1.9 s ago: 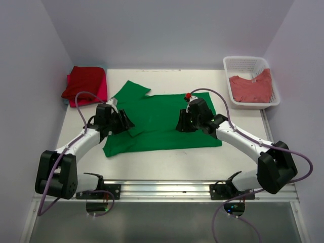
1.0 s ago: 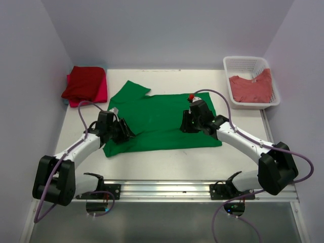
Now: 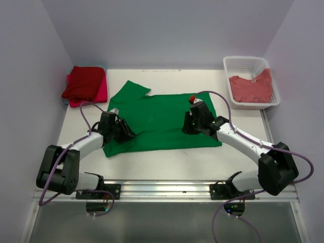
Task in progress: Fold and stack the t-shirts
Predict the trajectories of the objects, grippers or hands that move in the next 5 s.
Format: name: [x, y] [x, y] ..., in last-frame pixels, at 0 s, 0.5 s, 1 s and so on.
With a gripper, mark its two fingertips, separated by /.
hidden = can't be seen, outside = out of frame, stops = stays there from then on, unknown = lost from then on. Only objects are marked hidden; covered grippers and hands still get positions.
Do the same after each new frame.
robot's left gripper: [130, 138]/[135, 135] [134, 131]/[134, 131] [136, 127]/[136, 127] [140, 125]/[140, 125] [141, 119]/[141, 119] [134, 112]/[144, 111] [141, 116]/[141, 116] [137, 124]/[137, 124] [140, 121]/[140, 121] [132, 104]/[142, 100] [129, 75]/[140, 71]
robot's right gripper: [183, 130]/[186, 130] [185, 131]/[185, 131] [185, 132]/[185, 132] [185, 133]/[186, 133] [184, 135]/[185, 135] [184, 137]/[185, 137] [184, 137]/[185, 137] [184, 137]/[185, 137] [184, 137]/[185, 137] [183, 138]/[186, 138] [182, 133]/[189, 133]

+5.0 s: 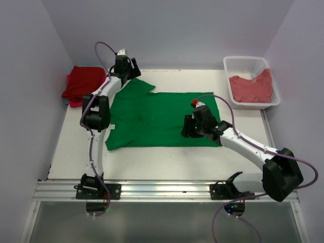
green t-shirt: [163, 117] [163, 117] [163, 117] [163, 117] [162, 115] [162, 118] [163, 117] [164, 116] [165, 115] [166, 122] [167, 127]
robot's left gripper: [129, 76]/[140, 72] [129, 74]/[140, 72] [134, 79]/[137, 78] [133, 82]/[133, 82] [130, 67]/[130, 67] [131, 82]/[131, 82] [129, 81]/[129, 81] [129, 83]/[129, 83] [124, 78]/[124, 78] [122, 94]/[122, 94] [119, 108]/[119, 108]
robot's right gripper: [182, 133]/[189, 133] [184, 133]/[191, 132] [188, 133]/[193, 133] [196, 129]/[196, 129] [199, 101]/[210, 103] [206, 88]/[218, 92] [210, 92]/[215, 94] [213, 95]/[213, 95] [217, 85]/[217, 85] [221, 105]/[221, 105] [221, 112]/[221, 112]

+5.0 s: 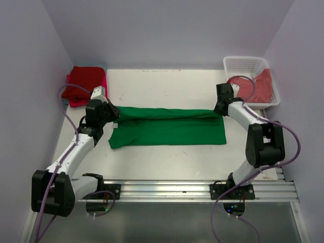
green t-shirt: [167, 127] [167, 127] [167, 127] [167, 127] [167, 127] [167, 127] [166, 125] [165, 127] [164, 131] [160, 135] [159, 137]
robot's left gripper: [119, 109]/[119, 109] [120, 117]/[120, 117] [120, 126]/[120, 126] [110, 130]/[124, 124] [122, 122]/[123, 122] [127, 125]/[127, 125] [130, 119]/[130, 119] [137, 97]/[137, 97] [147, 91]/[147, 91] [153, 86]/[153, 86] [152, 84]/[153, 83]
robot's right gripper: [221, 112]/[221, 112] [219, 115]/[219, 115] [217, 121]/[224, 123] [217, 110]/[227, 114] [213, 112]/[213, 112] [206, 122]/[206, 122] [198, 129]/[198, 129] [191, 149]/[191, 149] [180, 161]/[180, 161] [166, 169]/[166, 169] [163, 167]/[166, 165]

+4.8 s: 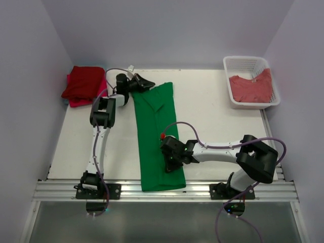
robot's left gripper: [155, 84]/[155, 84] [133, 49]/[140, 50] [129, 104]/[139, 102] [123, 110]/[134, 109] [125, 116]/[135, 114] [125, 117]/[135, 116] [124, 118]/[134, 116] [124, 118]/[134, 117] [123, 121]/[133, 119] [124, 123]/[133, 121] [124, 124]/[134, 122]
robot's right gripper: [166, 171]/[166, 171] [147, 139]/[160, 132] [161, 106]/[170, 106] [153, 101]/[158, 105] [158, 98]/[164, 101] [159, 101]/[165, 103] [161, 103]/[162, 104] [160, 105]/[160, 105] [153, 107]/[153, 107] [150, 110]/[150, 110] [146, 110]/[150, 112]

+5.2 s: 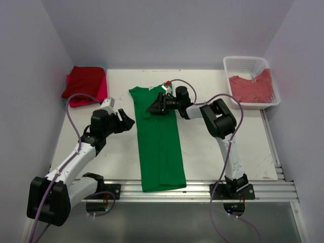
robot's left gripper: [124, 123]/[134, 121] [127, 109]/[138, 106] [126, 106]/[135, 102] [131, 99]/[139, 96] [140, 94]/[144, 91] [136, 93]/[141, 90] [132, 120]/[141, 118] [134, 160]/[143, 158] [136, 184]/[146, 182] [138, 184]/[149, 182] [143, 184]/[145, 183]
robot's right gripper: [146, 111]/[150, 113] [150, 82]/[158, 82] [171, 88]/[180, 89] [171, 93]/[178, 95] [171, 94]/[178, 96] [179, 95]/[188, 97] [176, 133]/[186, 132] [182, 159]/[191, 159] [182, 177]/[190, 178] [177, 180]/[182, 180] [177, 181]/[179, 181]

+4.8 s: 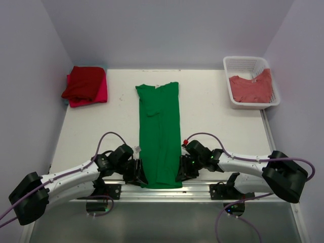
green t-shirt: [159, 136] [159, 134] [159, 128] [159, 120] [159, 115] [159, 113] stops
robot's left gripper: [141, 184]/[147, 183] [144, 181]/[144, 181] [144, 163]/[144, 163] [142, 141]/[142, 141] [143, 123]/[143, 123] [145, 113]/[145, 113] [132, 99]/[147, 96] [136, 94]/[144, 93] [158, 124]/[158, 124] [161, 140]/[161, 140] [160, 136]/[160, 136]
robot's right gripper: [176, 181]/[179, 181] [178, 182]/[178, 182] [172, 162]/[172, 162] [177, 142]/[177, 142] [173, 124]/[173, 124] [173, 117]/[173, 117] [174, 100]/[188, 103] [181, 101]/[181, 101] [164, 120]/[164, 120] stops

